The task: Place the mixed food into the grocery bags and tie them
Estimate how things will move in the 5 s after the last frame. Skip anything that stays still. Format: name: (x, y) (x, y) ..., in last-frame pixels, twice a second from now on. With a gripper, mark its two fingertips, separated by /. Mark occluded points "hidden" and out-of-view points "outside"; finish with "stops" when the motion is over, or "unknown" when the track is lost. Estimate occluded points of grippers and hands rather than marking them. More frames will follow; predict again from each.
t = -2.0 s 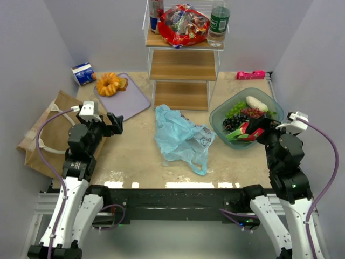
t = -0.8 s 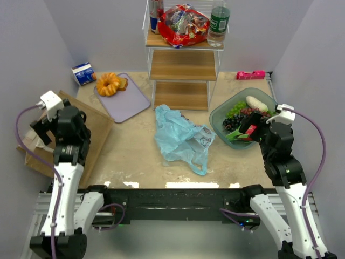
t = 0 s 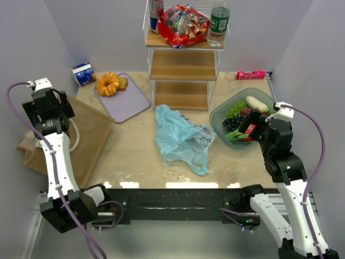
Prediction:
brown tote bag: (67, 138) (70, 138) (77, 134) (101, 127) (123, 129) (137, 137) (139, 138) (143, 138) (152, 137) (160, 136) (164, 138)
light blue plastic bag: (183, 139) (183, 139) (183, 139) (183, 139) (186, 140) (193, 143) (195, 148) (197, 149) (204, 148) (207, 148) (213, 150)
robot's left gripper: (39, 119)/(62, 112) (50, 128)/(68, 121) (76, 122)/(76, 122) (108, 111)/(108, 111) (144, 122)/(144, 122) (162, 126)/(165, 127) (160, 133)/(167, 136) (160, 134)/(169, 142) (122, 96)/(144, 104) (131, 113)/(148, 121) (146, 121)/(146, 121)
robot's right gripper: (243, 119)/(264, 126) (244, 119)/(265, 126) (244, 119)/(265, 126) (232, 114)/(251, 118) (218, 112)/(234, 115) (188, 117)/(202, 119) (161, 119)/(175, 120) (162, 117)/(165, 117) (187, 114)/(188, 115) (195, 116)/(196, 116) (200, 118)/(201, 118)

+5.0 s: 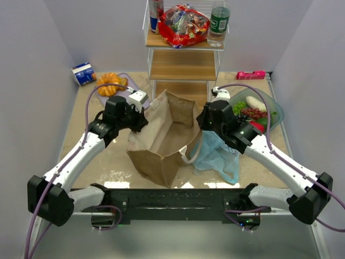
water bottle with green label: (219, 22) (219, 22) (219, 22) (219, 22) (218, 22) (218, 21) (222, 11) (191, 59) (171, 108) (171, 124) (175, 129)
robot's left gripper: (147, 122)/(147, 122) (136, 115)/(136, 115) (138, 120)/(138, 120) (138, 120)/(138, 120) (140, 120)/(140, 120) (141, 120)/(141, 120) (141, 120)/(141, 120) (141, 120)/(141, 120) stops
robot's right gripper: (199, 118)/(200, 118) (199, 116)/(213, 116) (218, 48)/(243, 51) (215, 20)/(240, 20) (208, 12)/(229, 9) (213, 11)/(224, 9) outside (182, 57)/(192, 49) (161, 114)/(170, 108) (166, 126)/(174, 121) (166, 129)/(180, 122)

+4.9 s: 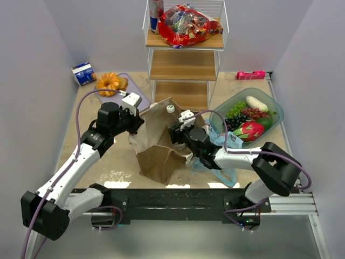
robot's right gripper: (168, 129)/(178, 124) (167, 127)/(182, 118) (171, 97)/(192, 90) (187, 49)/(211, 51) (184, 41)/(206, 44) (183, 38)/(204, 45) (185, 37)/(205, 46) (191, 23)/(212, 33) (187, 30)/(208, 38) (197, 31)/(200, 32) (202, 33)/(202, 33)

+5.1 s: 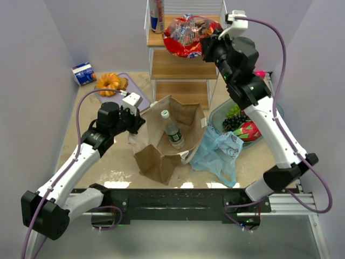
red candy bag: (191, 36) (182, 74) (174, 105) (173, 123) (169, 139) (161, 141) (160, 140) stops
robot's right gripper: (202, 38)/(203, 38) (191, 60)/(192, 60) (182, 92)/(182, 91) (181, 108)/(181, 108) (164, 132)/(164, 132) (156, 143)/(156, 143) (156, 118)/(175, 110) (163, 52)/(184, 46) (159, 38)/(174, 32) (155, 33)/(171, 27) (152, 28)/(169, 21)

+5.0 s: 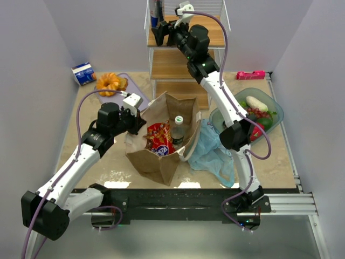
robot's left gripper: (146, 121)/(146, 121) (145, 120)/(147, 121) (123, 102)/(142, 110) (164, 71)/(185, 79) (163, 36)/(188, 35) (152, 35)/(175, 34) (155, 32)/(175, 32) (151, 30)/(171, 28) (147, 24)/(165, 20) (147, 19)/(160, 16) (150, 20)/(164, 20)
robot's right gripper: (152, 28)/(169, 21) (152, 25)/(167, 18) (164, 16)/(187, 6) (210, 50)/(231, 42) (209, 92)/(226, 87) (213, 100)/(230, 94) (210, 105)/(227, 100) (208, 108)/(224, 101) (202, 112)/(217, 104) (197, 113)/(211, 105) (196, 113)/(210, 105)

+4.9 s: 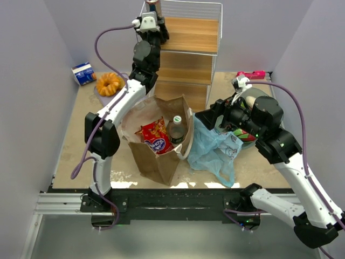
silver and blue drink can: (154, 13) (161, 18) (164, 23) (164, 22) (162, 42) (160, 94) (157, 122) (161, 134) (163, 139) stops
robot's left gripper: (149, 19)/(162, 18) (155, 24)/(169, 26) (159, 27)/(173, 31) (159, 25)/(173, 30) (158, 36)/(172, 43) (154, 101)/(164, 110) (149, 129)/(159, 134) (153, 138)/(163, 143) (137, 118)/(155, 127) (118, 123)/(136, 127) (113, 125)/(132, 127)
robot's right gripper: (196, 113)/(210, 105) (197, 113)/(211, 106) (197, 113)/(212, 106) (198, 113)/(213, 106) (200, 114)/(216, 107) (202, 114)/(219, 108) (205, 121)/(222, 115) (200, 126)/(216, 120) (196, 129)/(211, 124) (183, 130)/(197, 126) (178, 133)/(190, 130)

